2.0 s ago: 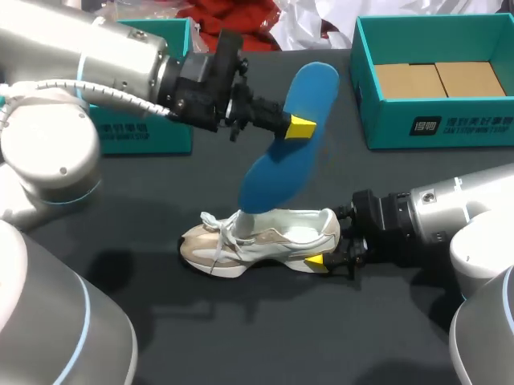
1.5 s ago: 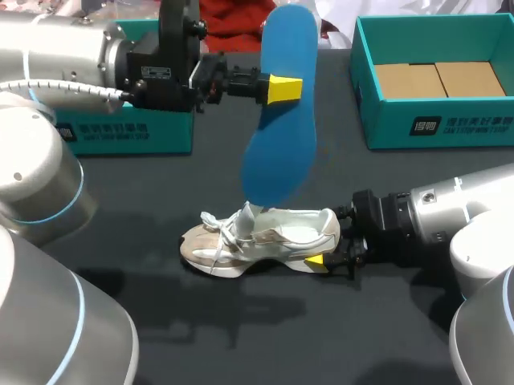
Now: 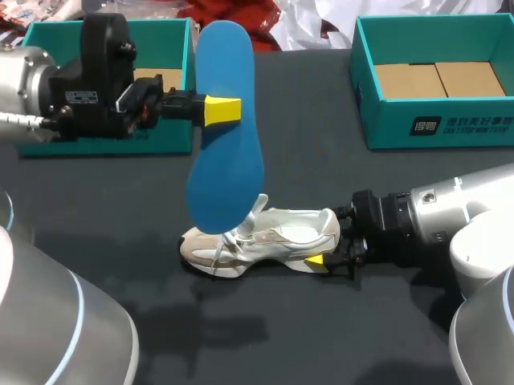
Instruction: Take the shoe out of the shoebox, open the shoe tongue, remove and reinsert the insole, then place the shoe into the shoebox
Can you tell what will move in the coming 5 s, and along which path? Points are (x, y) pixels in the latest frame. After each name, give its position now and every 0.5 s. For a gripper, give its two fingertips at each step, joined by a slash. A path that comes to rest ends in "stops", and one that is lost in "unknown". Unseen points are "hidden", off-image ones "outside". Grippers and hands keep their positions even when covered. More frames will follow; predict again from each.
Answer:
robot's right gripper: (306, 262)/(306, 230) (306, 262)/(306, 230) (309, 266)/(309, 229) (319, 268)/(320, 231) (327, 255)/(331, 220) (325, 252)/(330, 217) (323, 253)/(330, 217) (310, 242)/(322, 206) (307, 242)/(319, 206) (292, 233)/(303, 197) (279, 233)/(289, 197)

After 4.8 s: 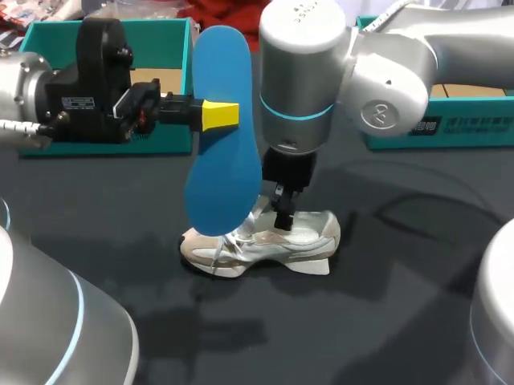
white and beige sneaker: (261, 243) (261, 243) (261, 243) (260, 242) (258, 240) (265, 237) (276, 232) (288, 227) (285, 224) stops
robot's right gripper: (284, 232)/(296, 196) (274, 238)/(283, 203) (275, 239)/(280, 221) (278, 234)/(278, 233) (273, 229)/(274, 227) (283, 231)/(284, 230) (296, 236)/(298, 235) (305, 235)/(307, 235) (300, 231)/(301, 231) (299, 233)/(301, 233) (293, 234)/(304, 234)

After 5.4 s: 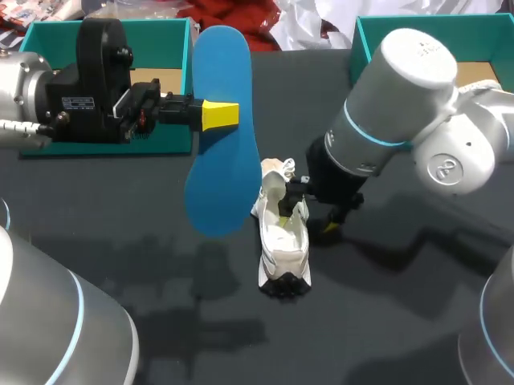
blue and black insole: (224, 135) (224, 135) (216, 108) (214, 88) (221, 87) (225, 98) (227, 110) (236, 125) (251, 127) (266, 129) (279, 128)
robot's left gripper: (238, 112)/(238, 113) (238, 112)/(238, 113) (232, 97)/(232, 99) (229, 85)/(229, 88) (234, 92)/(234, 96) (243, 99)/(243, 103) (240, 128)/(240, 130) (253, 145)/(253, 147) (264, 146)/(264, 148) (278, 149)/(278, 150) (294, 144)/(294, 145)
robot's right gripper: (283, 223)/(319, 228) (290, 205)/(329, 215) (315, 187)/(349, 204) (329, 164)/(354, 185) (330, 140)/(351, 168) (329, 132)/(346, 166) (326, 107)/(338, 146) (321, 102)/(333, 140) (313, 98)/(321, 135) (303, 100)/(310, 136) (292, 108)/(298, 138)

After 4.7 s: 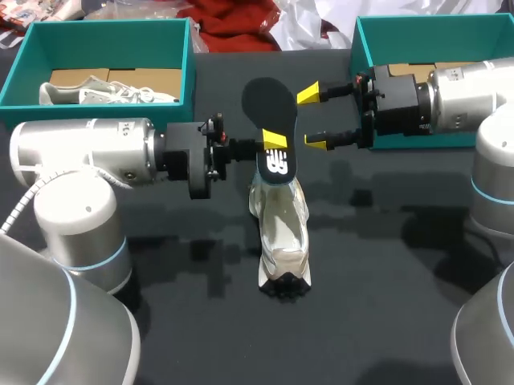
blue and black insole: (272, 130) (284, 126) (288, 128) (288, 128) (296, 136) (299, 142) stops
robot's left gripper: (285, 146)/(285, 148) (298, 144)/(297, 145) (302, 145)/(301, 147) (303, 148)/(302, 149) (271, 119)/(265, 145) (241, 108)/(227, 139) (259, 79)/(230, 109) (274, 53)/(234, 82) (294, 41)/(246, 64) (318, 52)/(265, 60) (319, 62)/(267, 58)
robot's right gripper: (297, 102)/(304, 138) (289, 115)/(293, 135) (287, 120)/(289, 133) (289, 126)/(289, 129) (296, 132)/(296, 134) (299, 140)/(299, 142) stops

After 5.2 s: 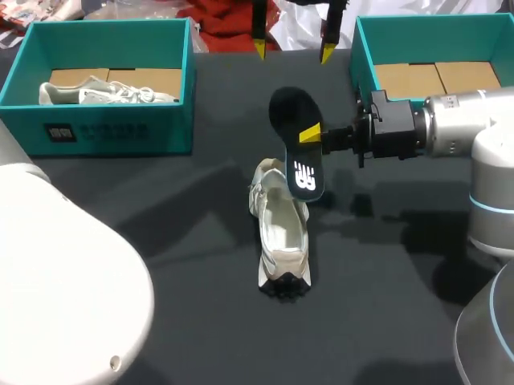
robot's left gripper: (318, 61)/(265, 58) (292, 72)/(239, 79) (280, 80)/(235, 105) (278, 76)/(239, 109) (265, 92)/(235, 129) (258, 104)/(238, 142) (252, 107)/(240, 146) (256, 109)/(250, 148) (260, 113)/(256, 146) (273, 119)/(270, 144) (288, 123)/(285, 139)

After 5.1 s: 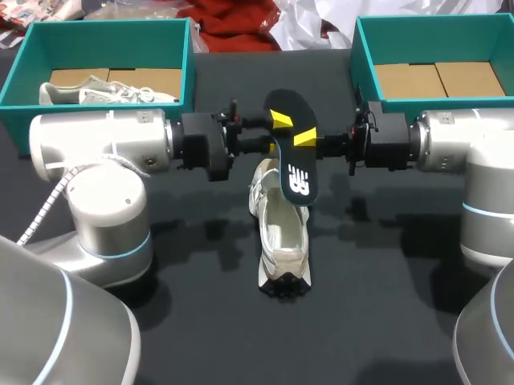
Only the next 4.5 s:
blue and black insole: (293, 145) (293, 145) (294, 147) (286, 151) (263, 170) (241, 181) (238, 197) (244, 213) (250, 219) (255, 226)
robot's left gripper: (290, 125)/(288, 139) (294, 128)/(292, 138) (298, 133)/(297, 135) (291, 138)/(291, 140) (267, 157)/(267, 159) (242, 170)/(242, 172) (246, 180)/(246, 183) (241, 208)/(241, 211) (248, 234)/(248, 237) (254, 222)/(254, 225)
robot's right gripper: (293, 143)/(293, 145) (293, 143)/(293, 145) (294, 143)/(294, 145) (299, 143)/(300, 159) (317, 139)/(320, 169) (321, 171)/(330, 187) (335, 193)/(346, 194) (358, 209)/(366, 199) (363, 234)/(363, 209) (365, 246)/(365, 218)

